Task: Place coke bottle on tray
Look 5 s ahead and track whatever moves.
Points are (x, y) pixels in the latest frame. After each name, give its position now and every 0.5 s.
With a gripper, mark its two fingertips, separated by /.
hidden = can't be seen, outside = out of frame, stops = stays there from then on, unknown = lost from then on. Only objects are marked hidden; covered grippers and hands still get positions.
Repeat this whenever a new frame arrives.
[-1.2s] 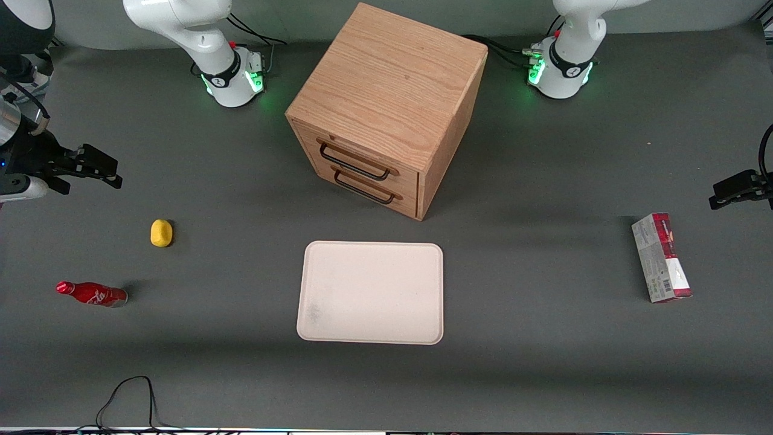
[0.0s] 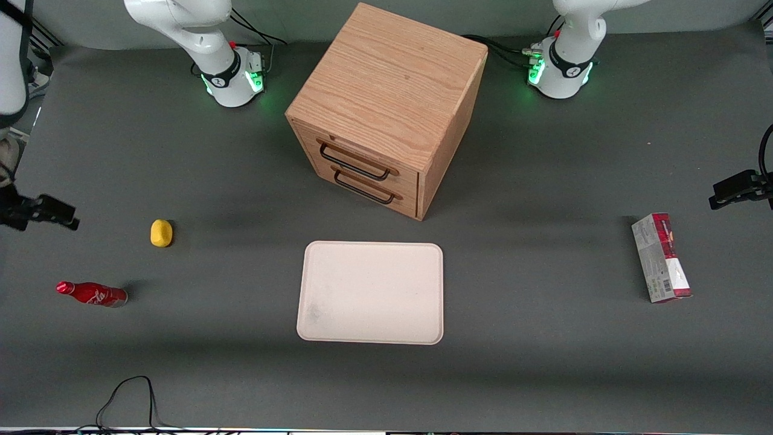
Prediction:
red coke bottle: (94, 294) (94, 294) (94, 294) (94, 294) (94, 294) (88, 296) (80, 299) (95, 272) (224, 266) (305, 298) (316, 307)
gripper: (29, 227)/(76, 226) (16, 277)/(62, 274) (54, 298)/(91, 295) (61, 297)/(98, 294) (65, 295)/(90, 292) (73, 298)/(90, 297) (57, 302)/(77, 300) (60, 271)/(83, 270) (209, 264)/(231, 265) (292, 298)/(310, 299) (298, 306)/(317, 306)

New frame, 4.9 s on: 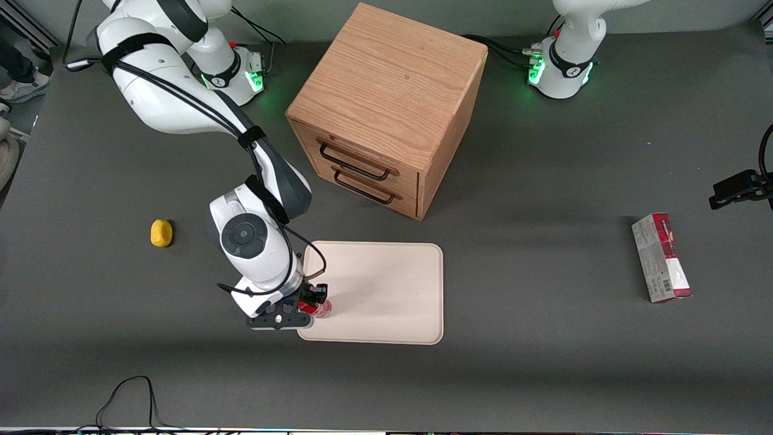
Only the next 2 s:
gripper: (298, 305)/(315, 305) (289, 309)/(325, 308) (232, 289)/(274, 287) (112, 213)/(157, 209) (115, 179)/(158, 175)

